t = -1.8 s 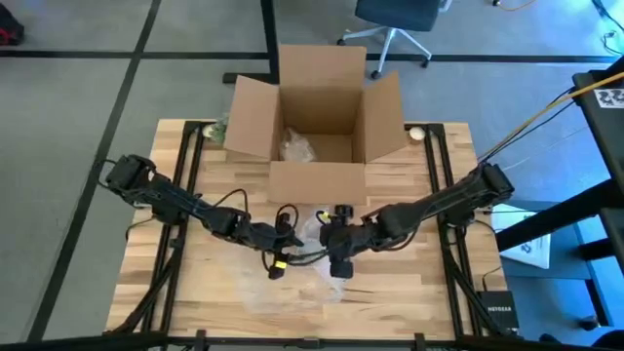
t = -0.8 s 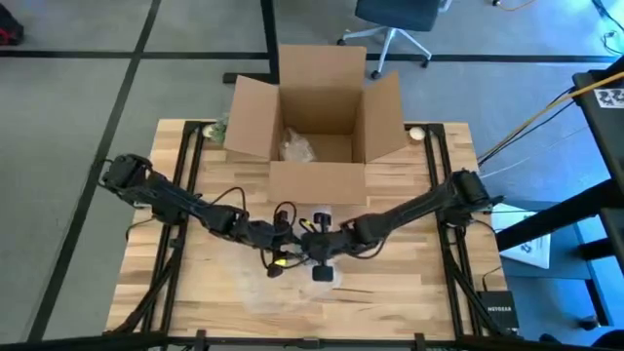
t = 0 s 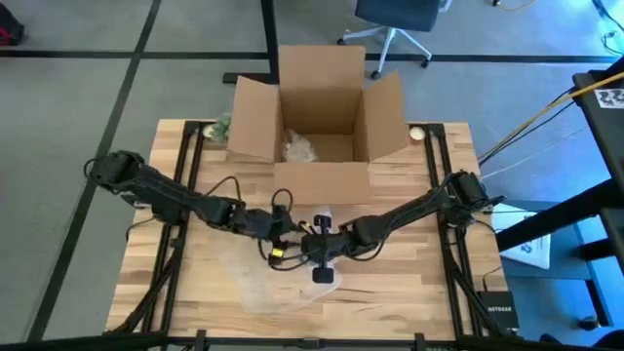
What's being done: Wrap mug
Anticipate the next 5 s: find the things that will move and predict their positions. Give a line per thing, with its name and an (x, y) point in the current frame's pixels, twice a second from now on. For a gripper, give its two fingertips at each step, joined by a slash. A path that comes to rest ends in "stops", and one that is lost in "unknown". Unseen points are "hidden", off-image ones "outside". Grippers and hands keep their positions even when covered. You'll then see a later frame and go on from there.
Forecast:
left gripper: (301, 245)/(302, 231) (303, 257)/(303, 243) (304, 259)/(304, 245) (305, 257)/(305, 246) (306, 254)/(306, 247) (307, 253)/(307, 247) (308, 255)/(308, 246) stops
right gripper: (298, 250)/(298, 245) (297, 250)/(297, 245) (309, 246)/(308, 235) (299, 247)/(300, 238) (294, 247)/(295, 240) (303, 244)/(304, 237) (305, 243)/(306, 234) (308, 242)/(309, 231) (309, 242)/(311, 231) (302, 249)/(304, 239) (297, 250)/(298, 242)

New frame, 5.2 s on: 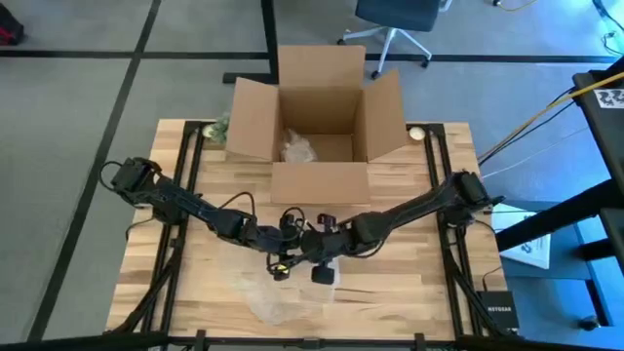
right gripper: (296, 250)/(297, 243) (296, 249)/(297, 242) (295, 249)/(296, 242) (297, 251)/(298, 244) (303, 258)/(304, 249) (291, 251)/(292, 244) (296, 254)/(297, 247) (309, 249)/(309, 241) (315, 244)/(315, 235) (314, 243)/(314, 232) (310, 251)/(310, 241)

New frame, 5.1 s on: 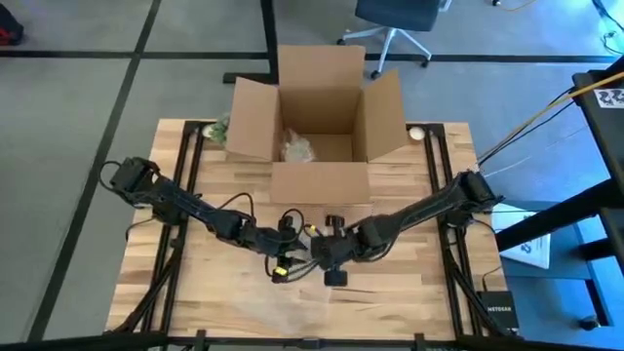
white mug: (312, 253) (312, 253) (312, 253) (312, 253) hidden hidden hidden hidden hidden (323, 260) (323, 260)
left gripper: (306, 262)/(307, 249) (303, 249)/(303, 237) (307, 242)/(306, 231) (311, 254)/(312, 241) (313, 259)/(315, 246) (315, 264)/(317, 251) (314, 266)/(316, 253) (307, 267)/(310, 254) (285, 273)/(288, 263) (262, 278)/(266, 271) (257, 297)/(260, 291)
right gripper: (309, 253)/(309, 244) (307, 253)/(307, 246) (307, 253)/(307, 246) (307, 253)/(307, 246) (307, 253)/(307, 246) (307, 253)/(307, 247) (305, 255)/(305, 248) (306, 257)/(306, 249) (318, 258)/(317, 247) (331, 258)/(329, 245) (344, 271)/(341, 257)

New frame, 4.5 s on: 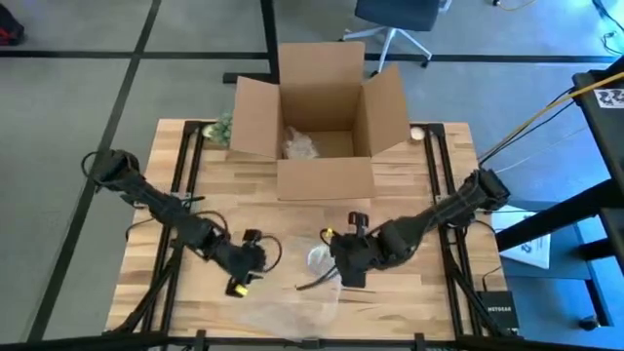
clear bubble wrap sheet: (294, 288) (295, 288) (296, 288) (299, 287) (303, 284) (315, 275) (326, 271) (326, 272) (327, 272) (323, 266) (322, 264)
left gripper: (262, 278)/(266, 271) (257, 297)/(260, 291) (251, 316)/(254, 311) (251, 315)/(254, 311) (261, 303)/(263, 299) (293, 275)/(295, 271) (322, 251)/(324, 247) (328, 248)/(329, 244) (326, 255)/(328, 246) (303, 245)/(307, 232) (307, 240)/(310, 233)
right gripper: (331, 258)/(329, 245) (344, 271)/(341, 257) (357, 284)/(352, 270) (360, 287)/(355, 271) (356, 285)/(353, 268) (349, 279)/(347, 262) (342, 273)/(341, 255) (326, 264)/(327, 248) (320, 263)/(321, 254) stops

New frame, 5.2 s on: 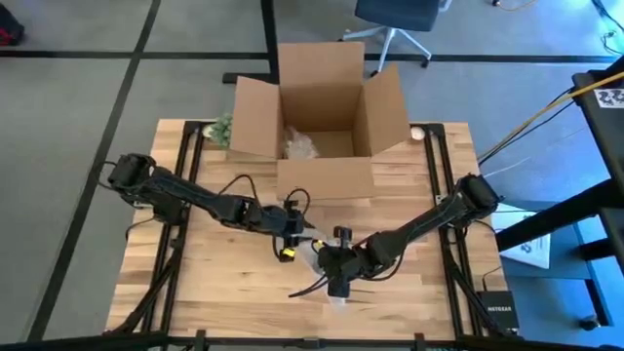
left gripper: (313, 240)/(315, 227) (320, 263)/(323, 253) stops
right gripper: (318, 262)/(319, 256) (318, 262)/(319, 256) (324, 263)/(324, 251) (320, 265)/(320, 252) (316, 266)/(317, 254) (328, 273)/(329, 260) (332, 283)/(334, 271) (326, 282)/(329, 274) (319, 271)/(322, 265) (318, 269)/(321, 263) (322, 265)/(324, 258)

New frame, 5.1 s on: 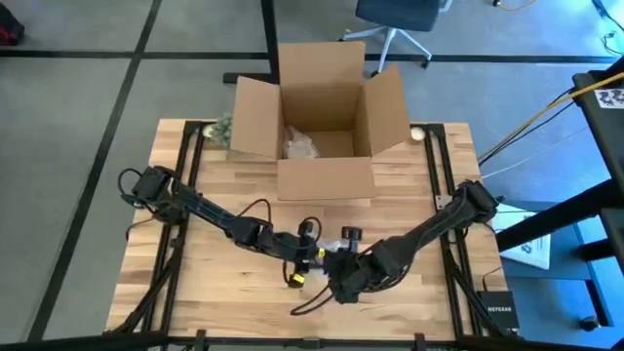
left gripper: (323, 266)/(327, 254) (322, 267)/(326, 255) (300, 258)/(303, 245) (310, 249)/(312, 236) (316, 257)/(320, 246) (315, 268)/(319, 256) (315, 270)/(319, 257) (315, 269)/(319, 257) (316, 267)/(318, 255) (318, 263)/(321, 252) (319, 263)/(322, 252)
right gripper: (323, 264)/(325, 257) (311, 263)/(312, 256) (312, 262)/(313, 255) (312, 263)/(313, 256) (313, 265)/(314, 258) (311, 264)/(311, 257) (313, 261)/(312, 251) (309, 265)/(309, 254) stops

